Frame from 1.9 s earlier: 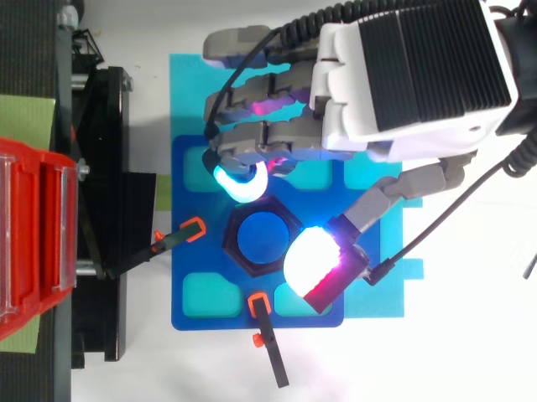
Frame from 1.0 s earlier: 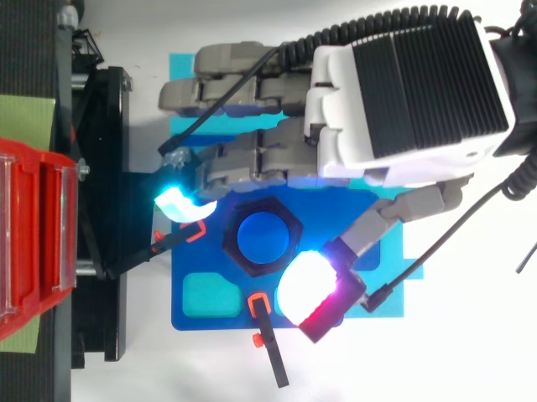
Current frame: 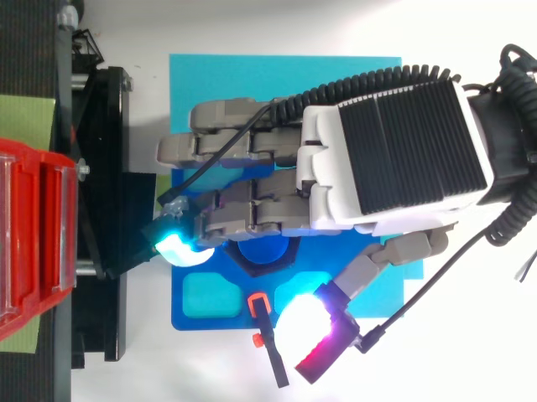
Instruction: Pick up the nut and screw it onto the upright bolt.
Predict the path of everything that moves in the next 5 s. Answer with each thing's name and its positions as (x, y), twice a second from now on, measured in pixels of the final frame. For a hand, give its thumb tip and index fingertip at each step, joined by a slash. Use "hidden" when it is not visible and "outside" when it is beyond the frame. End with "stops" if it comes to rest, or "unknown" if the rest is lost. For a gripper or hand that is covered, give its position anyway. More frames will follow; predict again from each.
robot hand with glowing fingertips: (291, 342)/(179, 252) (284, 344)/(168, 253) (286, 337)/(173, 247) (289, 327)/(182, 238) (291, 318)/(191, 229) (293, 300)/(209, 211) (293, 287)/(223, 200) (292, 281)/(228, 197) (292, 279)/(229, 195) (292, 285)/(227, 197) (293, 288)/(226, 198)

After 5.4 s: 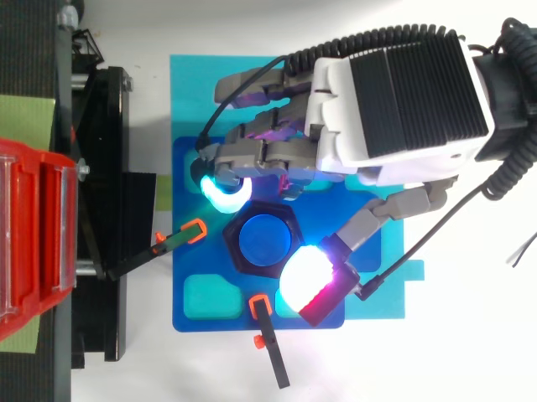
robot hand with glowing fingertips: (295, 290)/(227, 199) (298, 290)/(227, 200) (299, 285)/(229, 198) (299, 280)/(231, 196) (299, 280)/(231, 197) (297, 276)/(231, 195) (297, 267)/(233, 182) (307, 244)/(235, 150) (359, 218)/(267, 104) (437, 215)/(334, 79) (492, 204)/(389, 60)

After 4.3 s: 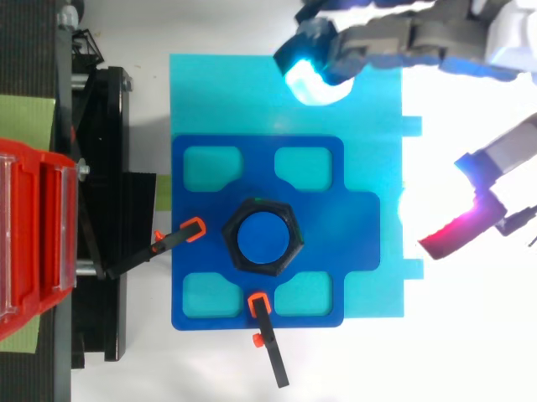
robot hand with glowing fingertips: (415, 219)/(312, 87) (470, 208)/(367, 68) (516, 198)/(411, 50) (529, 192)/(408, 40) (535, 189)/(406, 34) (535, 191)/(405, 36) (535, 192)/(403, 38) (535, 193)/(403, 39) (535, 194)/(404, 40) stops

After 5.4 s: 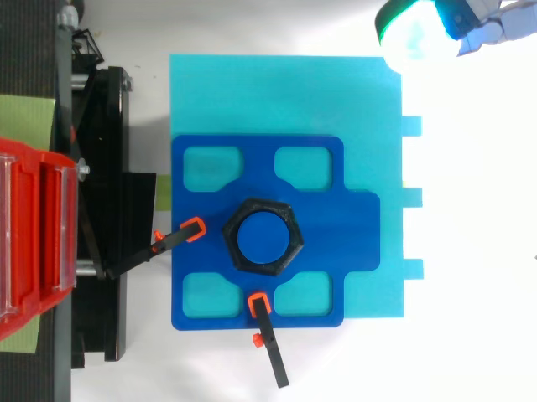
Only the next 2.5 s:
robot hand with glowing fingertips: (535, 196)/(404, 44) (535, 196)/(404, 44) (535, 203)/(411, 53) (535, 200)/(408, 50) stops

